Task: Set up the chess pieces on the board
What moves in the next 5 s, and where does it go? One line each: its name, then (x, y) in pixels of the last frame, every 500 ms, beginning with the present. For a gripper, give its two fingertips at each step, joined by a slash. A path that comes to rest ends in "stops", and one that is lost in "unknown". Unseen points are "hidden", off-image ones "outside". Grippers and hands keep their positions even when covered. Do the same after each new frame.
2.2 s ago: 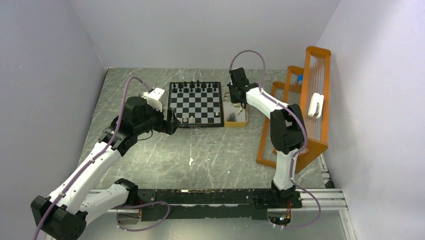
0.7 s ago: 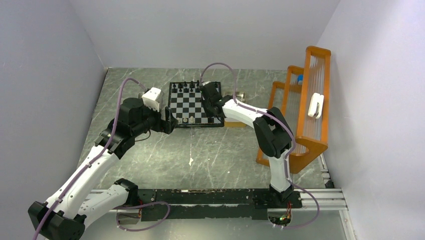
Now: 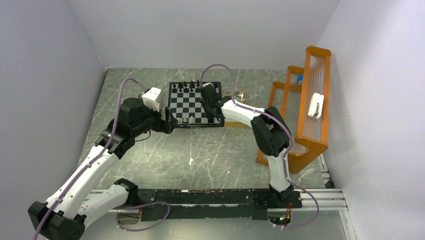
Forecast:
robot's right gripper: (210, 115)/(211, 114) (209, 114)/(211, 113) (209, 113)/(211, 113) (209, 114)/(211, 113) (209, 113)/(211, 113) (209, 114)/(211, 113) (209, 114)/(211, 113) (208, 114)/(212, 112) (208, 109)/(214, 107) (226, 95)/(231, 94) (232, 97)/(236, 96)

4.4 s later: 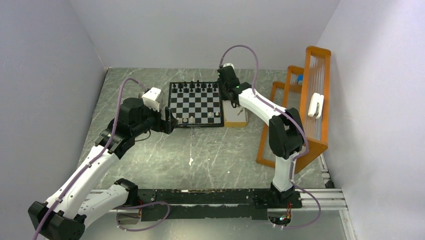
robot's right gripper: (224, 95)/(229, 94) (232, 96)/(236, 96) (231, 98)/(234, 98) (231, 99)/(234, 99) (232, 100)/(233, 100) (232, 99)/(233, 99) (229, 93)/(230, 93) (207, 102)/(208, 101) (202, 109)/(203, 108) (203, 112)/(204, 112) (203, 113)/(205, 112)

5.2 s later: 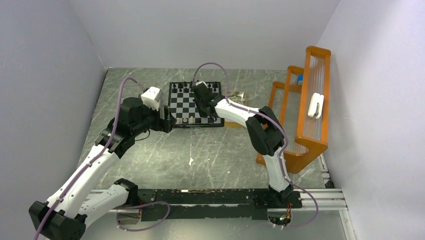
robot's right gripper: (203, 113)/(205, 112) (202, 112)/(204, 112) (203, 112)/(204, 112) (201, 111)/(204, 110) (201, 110)/(204, 108) (213, 94)/(217, 93) (227, 94)/(231, 93) (234, 99)/(238, 98) (234, 97)/(238, 97) (235, 101)/(238, 100) (235, 101)/(236, 101)

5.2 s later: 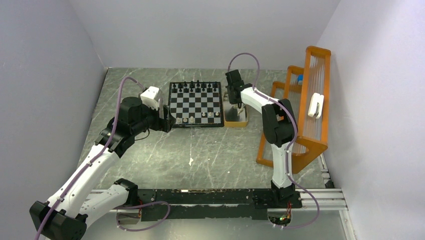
white chess pawn: (239, 106) hidden hidden hidden hidden hidden hidden hidden hidden hidden (198, 115)
robot's right gripper: (235, 102)/(237, 101) (230, 93)/(232, 93) (202, 100)/(203, 100) (196, 109)/(197, 108) (195, 113)/(196, 112) (195, 113)/(197, 112) (196, 113)/(198, 112) (197, 113)/(199, 112) stops

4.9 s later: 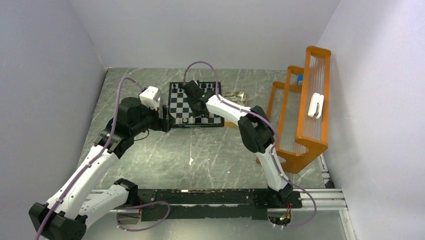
robot's right gripper: (197, 114)/(201, 112) (201, 99)/(206, 97) (224, 98)/(228, 97) (233, 98)/(238, 97) (236, 100)/(240, 100) (237, 102)/(240, 102) (237, 102)/(239, 102) (237, 97)/(238, 97) (222, 97)/(224, 96) (198, 104)/(200, 104) (190, 108)/(192, 107)

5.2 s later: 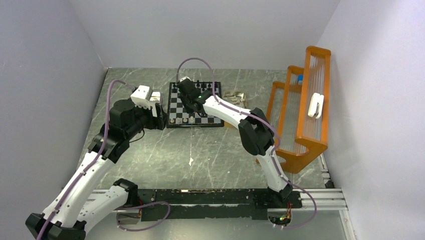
robot's right gripper: (189, 109)/(191, 108) (190, 113)/(192, 112) (190, 113)/(192, 112) (190, 113)/(192, 112) (189, 114)/(193, 112) (186, 109)/(192, 105) (199, 95)/(206, 92) (227, 103)/(232, 101) (235, 104)/(239, 104) (238, 106)/(242, 107) (239, 109)/(243, 110)

